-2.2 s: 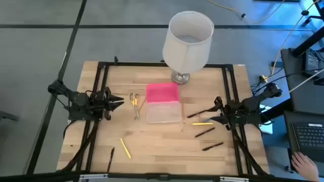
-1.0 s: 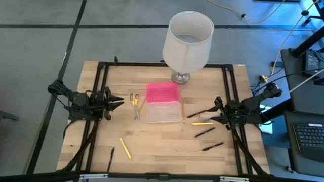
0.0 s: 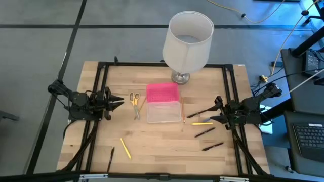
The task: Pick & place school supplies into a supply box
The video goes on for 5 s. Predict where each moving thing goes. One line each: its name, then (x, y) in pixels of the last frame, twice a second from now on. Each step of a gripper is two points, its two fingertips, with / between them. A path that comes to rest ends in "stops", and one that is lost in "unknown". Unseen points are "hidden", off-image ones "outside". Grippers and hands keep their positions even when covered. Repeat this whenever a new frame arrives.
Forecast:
black pen: (197, 114) (197, 114) (197, 114) (197, 114) (197, 114) (197, 114) (197, 114) hidden hidden hidden (182, 104)
robot's left gripper: (124, 99)/(124, 102) (124, 99)/(124, 102) (123, 96)/(124, 99) (123, 94)/(123, 97) (122, 91)/(123, 94) (121, 90)/(122, 92) stops
robot's right gripper: (210, 117)/(207, 110) (209, 112)/(206, 106) (209, 94)/(211, 90) (209, 96)/(211, 91) (209, 91)/(212, 85) (194, 103)/(196, 96) (193, 115)/(192, 109) (193, 118)/(192, 113) (193, 116)/(192, 114) (195, 114)/(195, 112) (176, 104)/(176, 103)

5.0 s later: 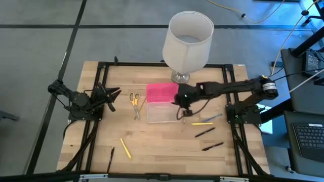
black pen: (182, 104) (176, 105) (171, 107) (167, 109) stops
robot's right gripper: (176, 104)/(176, 103) (159, 105)/(159, 104) (162, 110)/(162, 109) (162, 111)/(162, 109) (163, 109)/(162, 105) (181, 108)/(180, 103) (199, 125)/(198, 121) (196, 125)/(196, 121) (195, 125)/(195, 122) (195, 128)/(195, 124) (195, 126)/(195, 125)

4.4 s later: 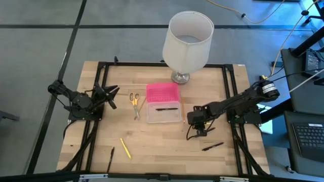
yellow pen: (202, 123) (199, 122) (196, 120) hidden hidden hidden hidden (170, 114) stops
robot's left gripper: (118, 86)/(119, 88) (118, 86)/(119, 88) (118, 87)/(120, 88) (119, 87)/(120, 89) (118, 86)/(121, 90) (121, 89)/(123, 94) (123, 94)/(125, 99) (127, 97)/(128, 103) (130, 97)/(132, 102) (133, 121)/(131, 127) (132, 148)/(129, 153)
robot's right gripper: (195, 127)/(194, 123) (195, 126)/(195, 125) (190, 120)/(190, 118) (166, 98)/(166, 97) (159, 110)/(159, 109) (159, 113)/(159, 112) (161, 113)/(161, 112) (162, 115)/(162, 113) (162, 115)/(161, 112) (168, 112)/(169, 107) (171, 112)/(171, 108)

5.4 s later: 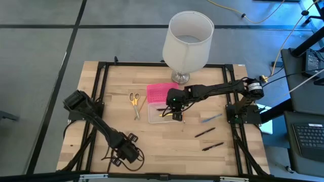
yellow pen: hidden hidden hidden (156, 113) (158, 114) (159, 116) (159, 117) (160, 120) stops
black pen: (205, 132) (205, 132) (205, 132) (205, 132) (205, 132) (205, 132) (205, 132) (205, 132) (198, 129) (190, 125) (180, 119)
robot's left gripper: (129, 151)/(126, 155) (130, 151)/(129, 152) (139, 143)/(138, 144) (163, 117)/(163, 118) (165, 112)/(165, 113) (164, 115)/(164, 116) (164, 114)/(164, 116) (165, 114)/(165, 116) (174, 113)/(173, 115) (162, 111)/(162, 113) (146, 120)/(145, 123)
robot's right gripper: (171, 112)/(171, 108) (179, 120)/(179, 116) (191, 121)/(191, 116) (198, 128)/(199, 123) (200, 130)/(199, 125) (200, 133)/(199, 128) (201, 137)/(200, 132) (201, 136)/(200, 132) (201, 134)/(201, 134) (196, 134)/(196, 133) (171, 117)/(171, 116)

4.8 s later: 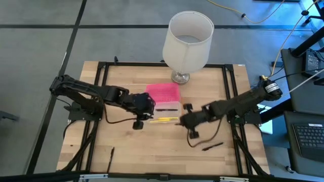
black pen: (185, 123) (173, 113) (165, 110) (166, 113) (166, 113) (166, 115) stops
robot's left gripper: (153, 115)/(153, 118) (130, 125)/(131, 129) (125, 133)/(126, 137) (122, 137)/(124, 140) (122, 143)/(125, 145) (126, 148)/(129, 150) (125, 150)/(129, 152) (115, 152)/(121, 155) (115, 149)/(120, 153) (109, 151)/(114, 154) (110, 153)/(115, 155)
robot's right gripper: (181, 125)/(180, 124) (163, 109)/(163, 108) (160, 112)/(159, 111) (160, 114)/(160, 113) stops

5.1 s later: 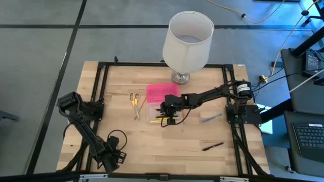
black pen: hidden hidden hidden (135, 124) (151, 109) (159, 105) (161, 110) (163, 113) stops
robot's left gripper: (110, 152)/(115, 154) (113, 151)/(114, 152) (122, 144)/(123, 145) (139, 117)/(140, 118) (158, 103)/(158, 104) (164, 102)/(164, 103) (167, 111)/(167, 112) (168, 111)/(168, 113) (168, 112)/(168, 113) (168, 114)/(168, 115) (169, 110)/(169, 114)
robot's right gripper: (161, 115)/(161, 113) (160, 113)/(160, 111) (156, 112)/(156, 110) (169, 116)/(168, 114) (185, 123)/(185, 121) (191, 124)/(192, 123) (195, 123)/(195, 122) (205, 123)/(206, 121) stops

